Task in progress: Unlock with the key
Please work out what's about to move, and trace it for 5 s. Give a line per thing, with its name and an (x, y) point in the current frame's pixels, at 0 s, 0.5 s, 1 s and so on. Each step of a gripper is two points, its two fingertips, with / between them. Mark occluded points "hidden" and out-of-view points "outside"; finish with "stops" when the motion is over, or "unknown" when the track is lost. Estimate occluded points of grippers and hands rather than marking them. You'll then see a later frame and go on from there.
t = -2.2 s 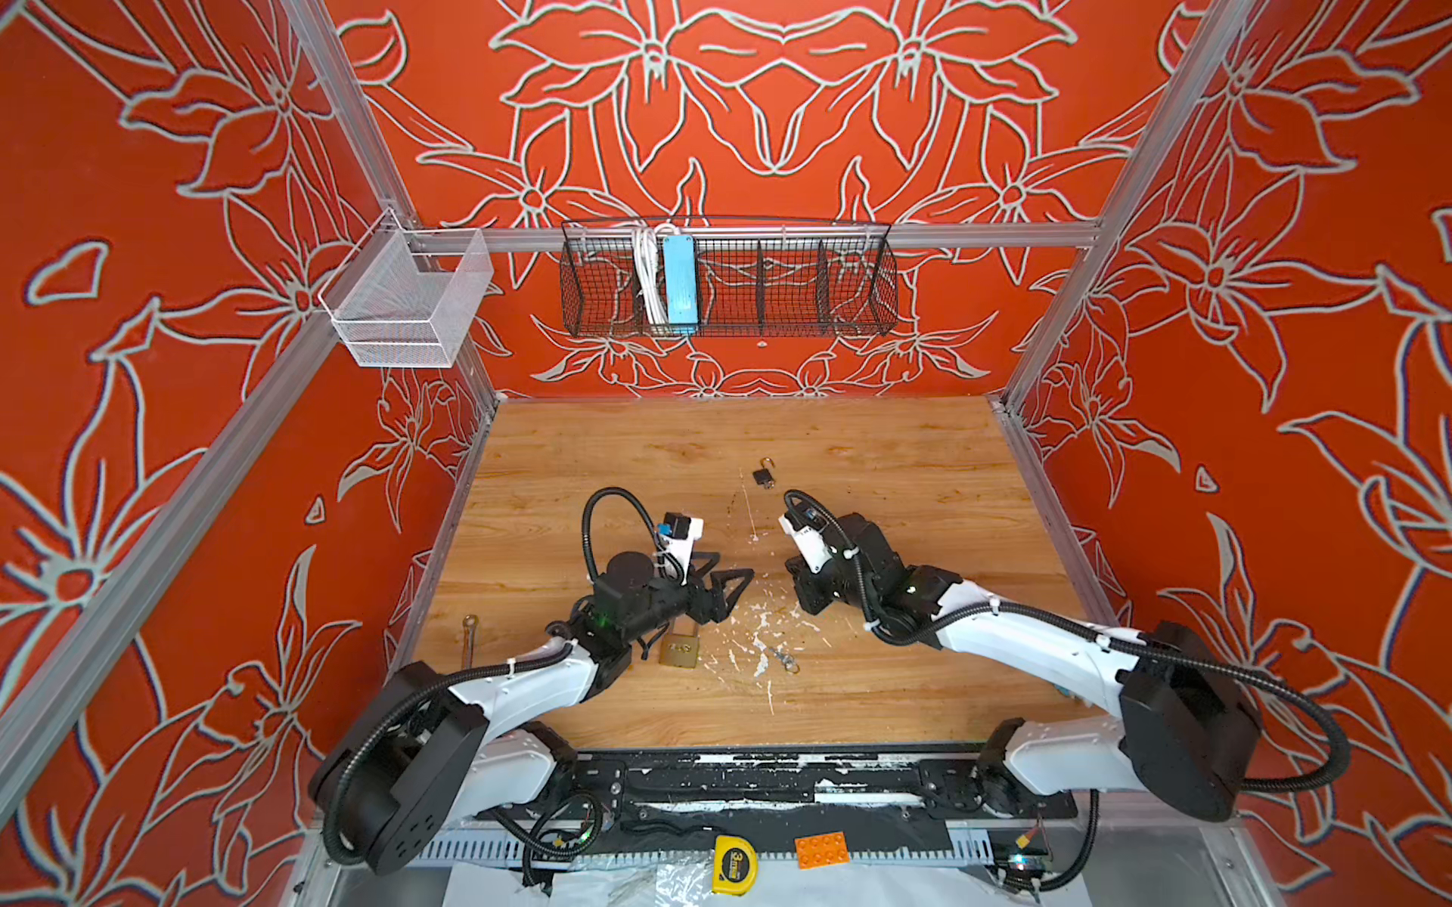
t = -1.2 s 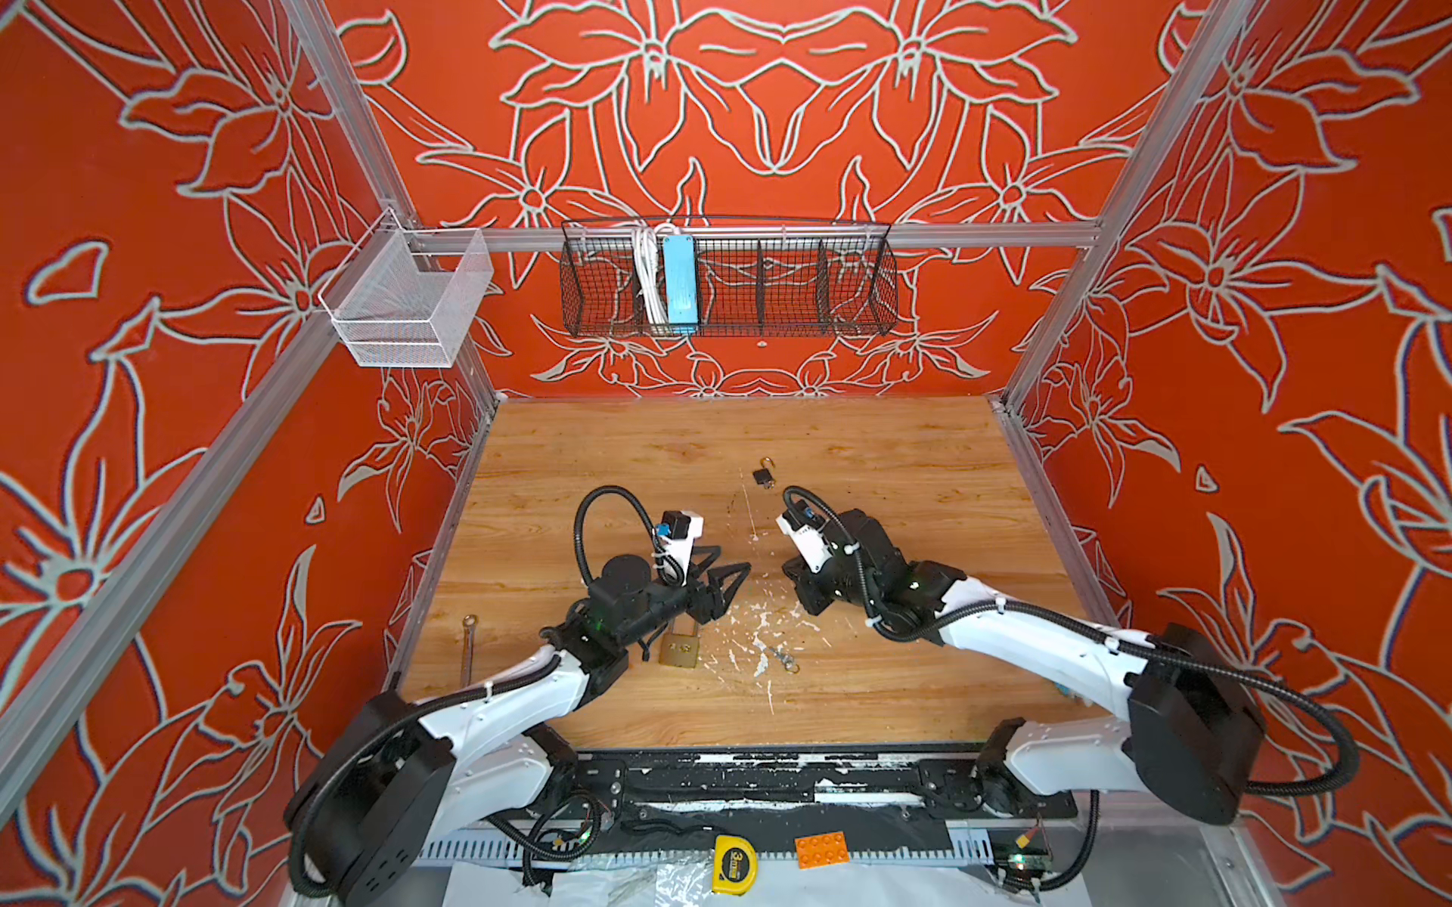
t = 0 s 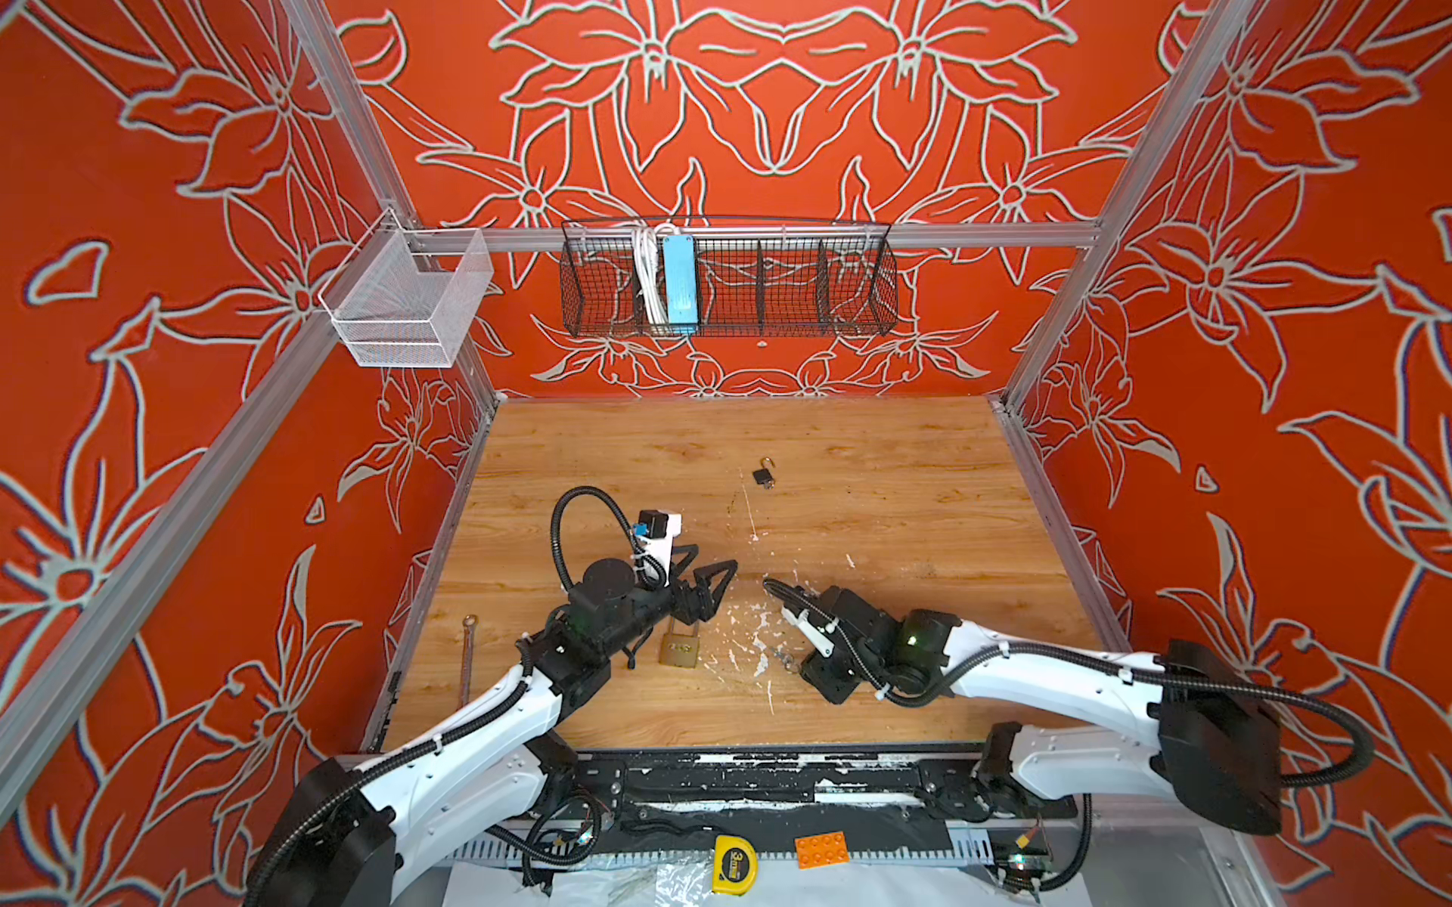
robot's left gripper: (699, 549)/(735, 565) (701, 551)/(736, 567) (687, 544)/(724, 556) (677, 542)/(716, 552) (677, 544)/(716, 553) (683, 547)/(722, 555) (733, 563)/(759, 557) (758, 602)/(769, 566) (788, 589)/(785, 548) (811, 566)/(805, 533) (805, 548)/(801, 534)
robot's right gripper: (804, 674)/(823, 654) (802, 687)/(820, 667) (787, 676)/(804, 658) (789, 668)/(794, 662) (798, 652)/(799, 651) (791, 582)/(793, 581) (796, 565)/(798, 564) stops

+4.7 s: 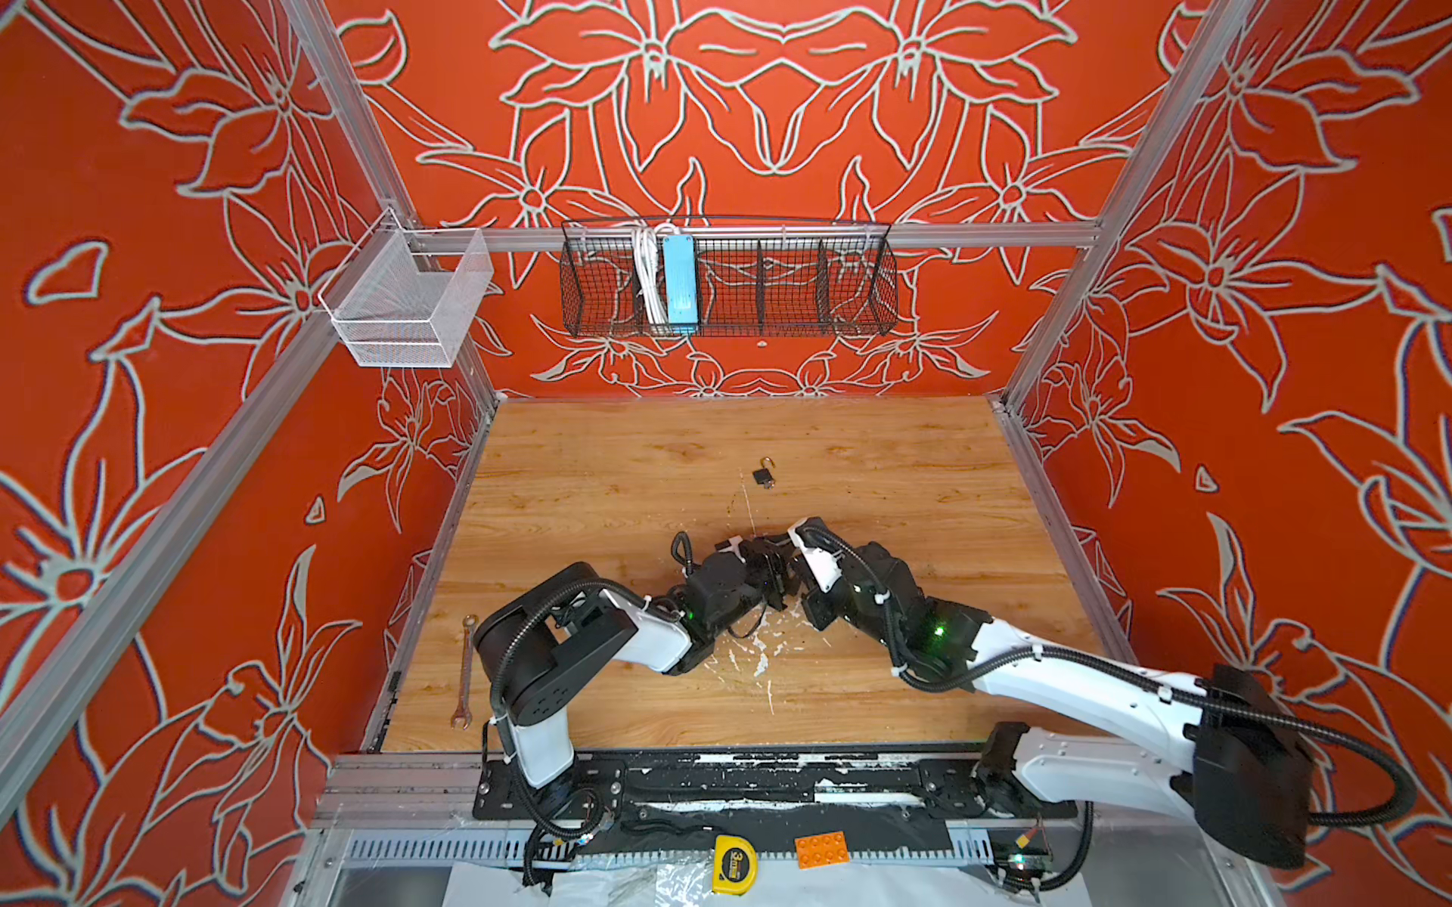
robot's left gripper: (809, 554)/(804, 533) (801, 549)/(798, 540) (798, 540)/(798, 538) (771, 520)/(771, 519) (733, 508)/(748, 504) (707, 545)/(734, 548) stops
robot's right gripper: (794, 562)/(795, 561) (800, 559)/(801, 558) (803, 561)/(804, 560) (828, 557)/(832, 554) (828, 556)/(830, 555) (842, 607)/(869, 599) (865, 634)/(887, 637) (864, 638)/(885, 640) (862, 634)/(880, 637) (862, 626)/(874, 628) (865, 620)/(867, 620)

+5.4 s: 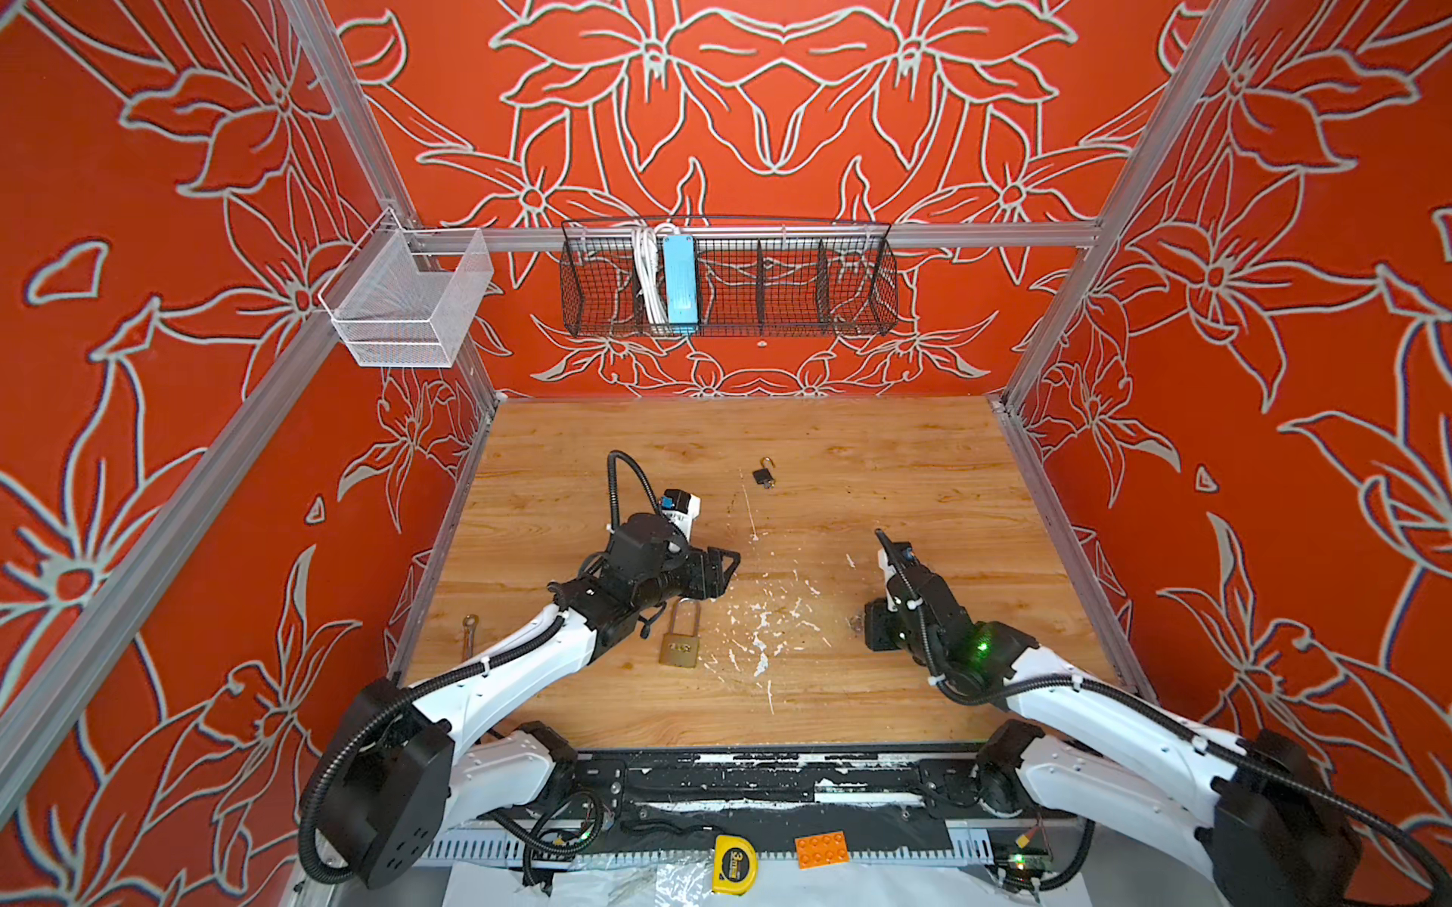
small silver key: (864, 628) hidden hidden hidden hidden hidden (824, 556) (785, 560) (769, 569) (756, 577) (758, 573)
robot's left gripper: (704, 554)/(739, 558) (705, 556)/(739, 560) (706, 556)/(741, 561) (707, 558)/(741, 562) (707, 558)/(742, 563) (707, 558)/(742, 562) (727, 553)/(752, 565) (745, 571)/(764, 598) (757, 576)/(775, 602) (754, 571)/(759, 578) (751, 570)/(761, 581)
robot's right gripper: (868, 607)/(872, 607) (865, 623)/(877, 622) (853, 618)/(864, 617) (851, 613)/(862, 612) (847, 610)/(854, 609) (840, 596)/(841, 596) (828, 547)/(830, 547) (790, 551)/(791, 551) (770, 564)/(771, 564) stops

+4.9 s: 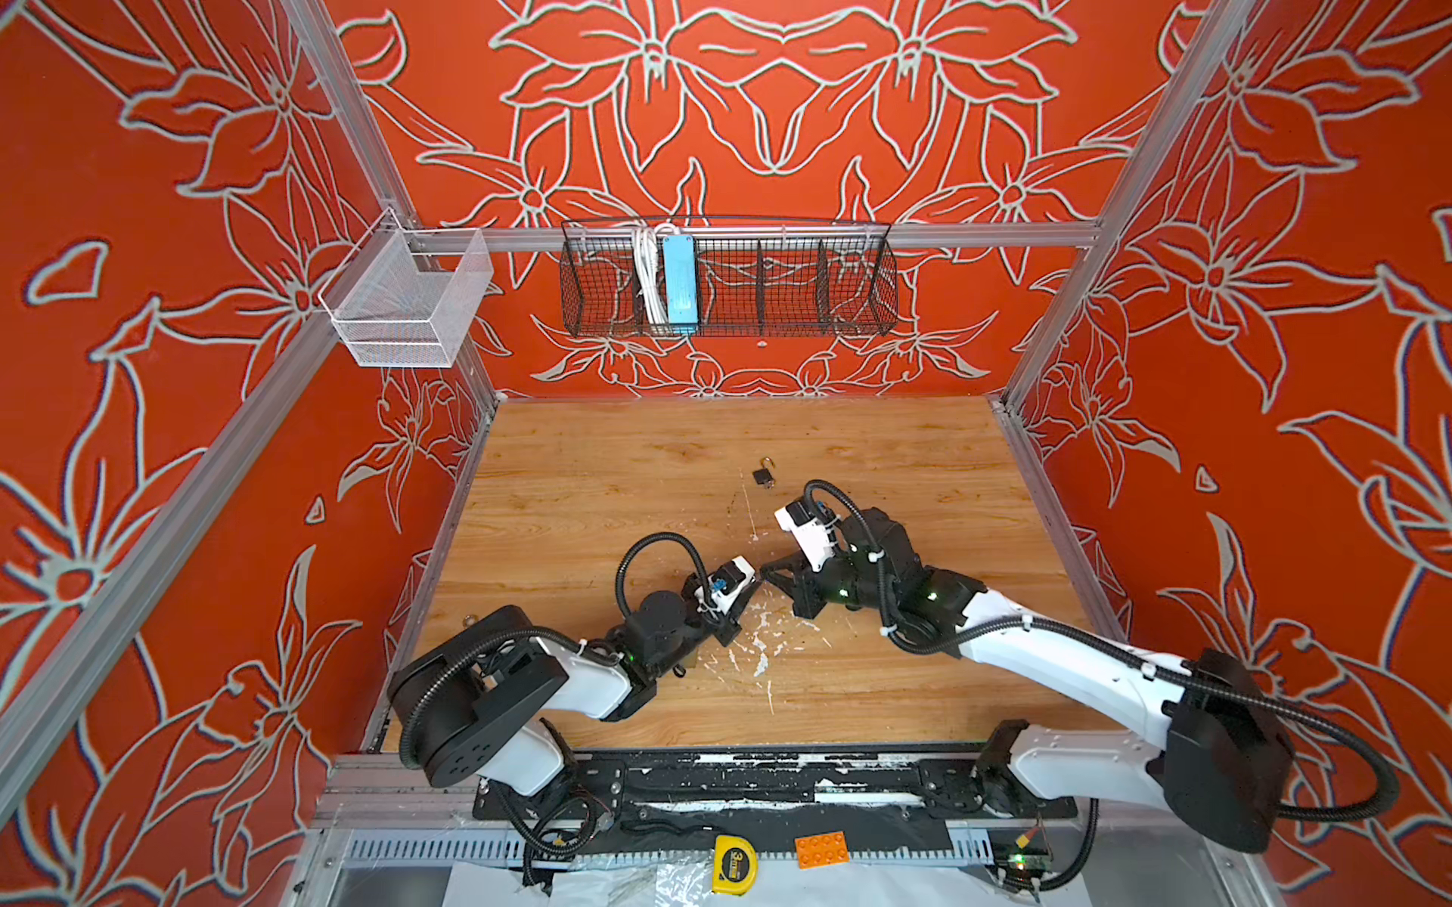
small silver key: (758, 574) (760, 571) (776, 569) (793, 567) (778, 583) (756, 602) (742, 608) (741, 605) (739, 603) (737, 600) (746, 588)
robot's left gripper: (751, 569)/(762, 582) (756, 574)/(757, 576) (745, 567)/(746, 569) (748, 585)/(749, 586) (742, 602)/(742, 602) (739, 596)/(739, 596) (736, 588)/(735, 589) (733, 583)/(733, 584) (731, 580)/(730, 580) (731, 580)/(731, 580) (722, 563)/(722, 592)
robot's right gripper: (761, 573)/(762, 572) (764, 569)/(764, 568) (765, 564)/(766, 563) (798, 559)/(812, 549) (774, 576)/(795, 557) (747, 602)/(758, 580) (741, 605)/(746, 592) (742, 609)/(746, 597) (742, 610)/(744, 601) (743, 607)/(743, 605) (749, 590)/(749, 589)

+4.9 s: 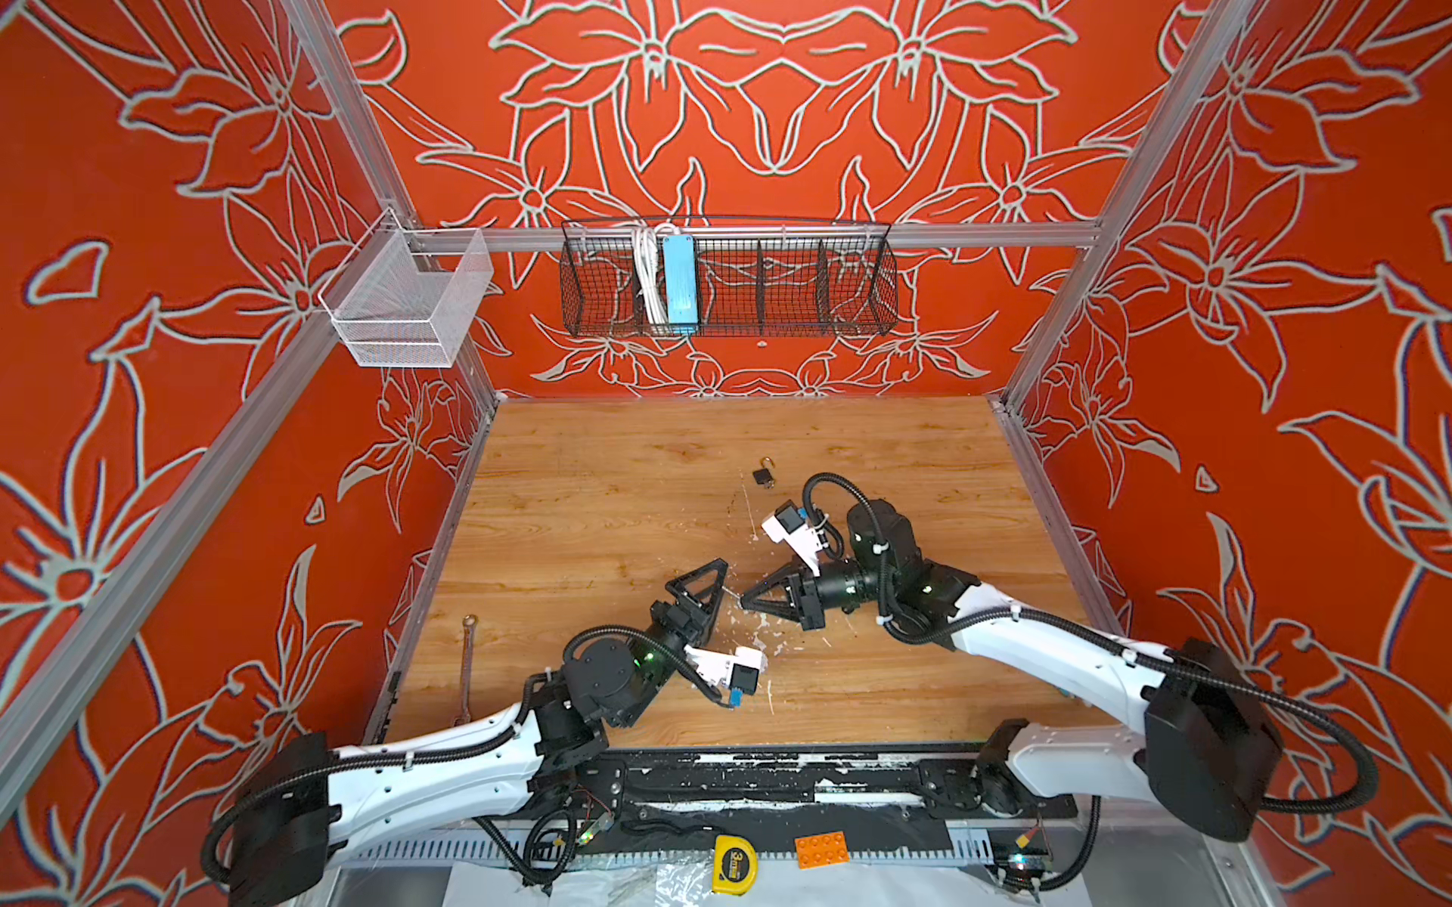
small silver key: (735, 596) (789, 556) (814, 533) (818, 528) (819, 528) (819, 528) (821, 535) (808, 544) (792, 551) (767, 562) (757, 566)
brass padlock with long shackle: hidden (681, 637) hidden hidden hidden hidden hidden (715, 537) stops
robot's left gripper: (726, 564)/(723, 585) (679, 516)/(727, 567) (656, 600)/(715, 606) (653, 645)/(702, 649) (660, 648)/(701, 650) (666, 646)/(698, 647) (730, 546)/(760, 545) (706, 551)/(732, 545) (726, 546)/(748, 540) (720, 551)/(736, 537) (717, 557)/(729, 541)
robot's right gripper: (743, 601)/(744, 600) (803, 554)/(804, 553) (821, 541)/(822, 541) (823, 540)/(824, 540) (825, 539)/(827, 539) (826, 539)/(828, 539) (827, 547)/(828, 546) (812, 554)/(813, 554) (791, 562)/(793, 561) (775, 574)/(777, 573) (767, 575)/(768, 574)

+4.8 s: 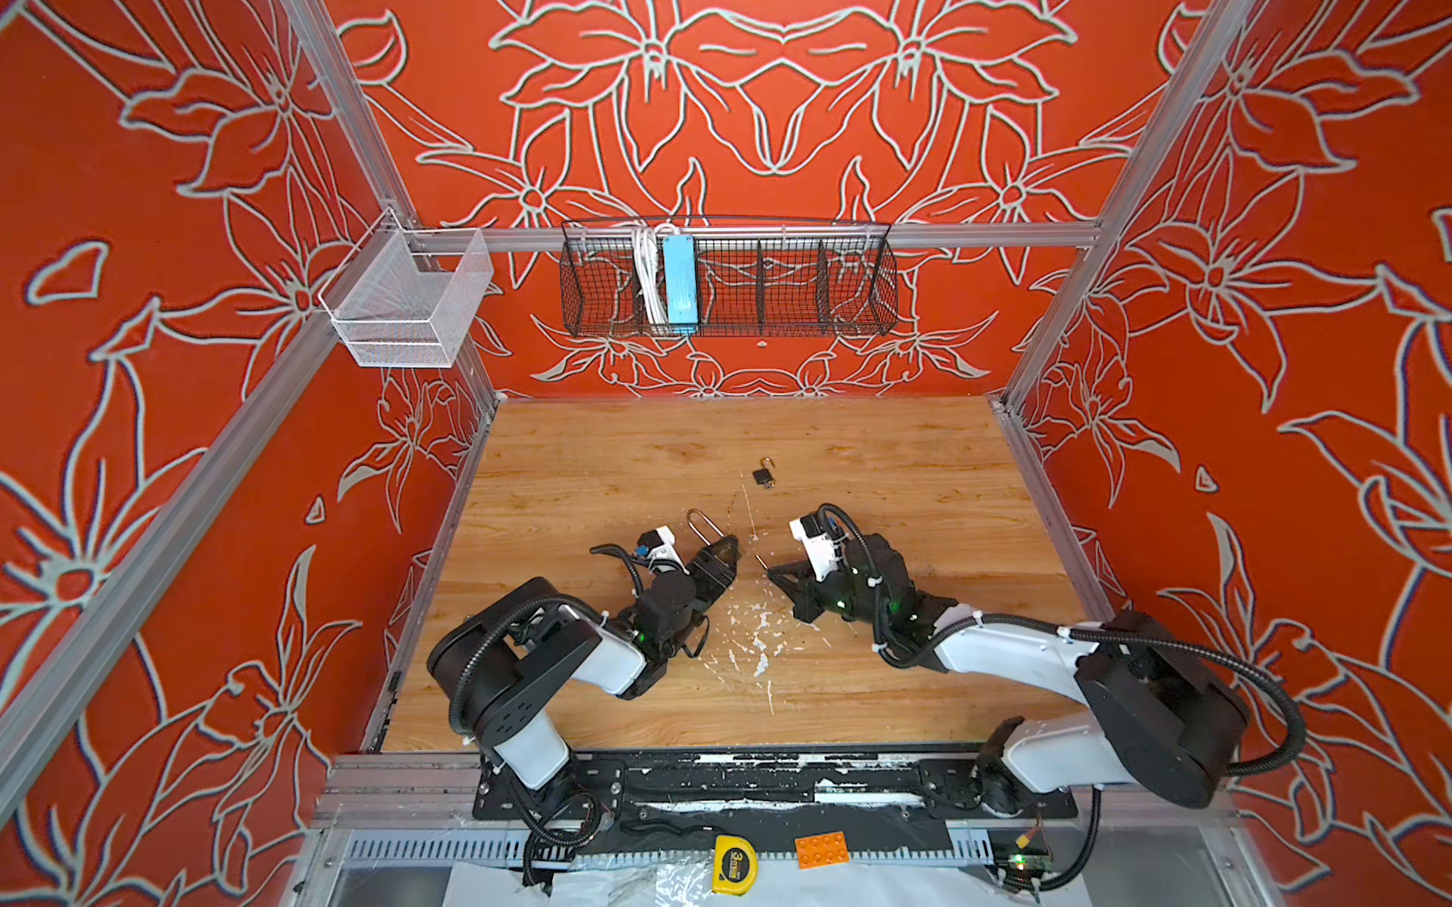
brass padlock with long shackle: (712, 540) (708, 540) (709, 540) (710, 540) (711, 540) (713, 541) (716, 542) (719, 542) (729, 547) (741, 554) (746, 547)
robot's left gripper: (721, 554)/(734, 539) (719, 554)/(729, 538) (722, 551)/(733, 534) (721, 553)/(733, 536) (721, 554)/(734, 537) (723, 556)/(735, 539) (727, 559)/(741, 542) (729, 558)/(742, 541) (733, 560)/(746, 543) (747, 568)/(762, 554) (753, 566)/(768, 554)

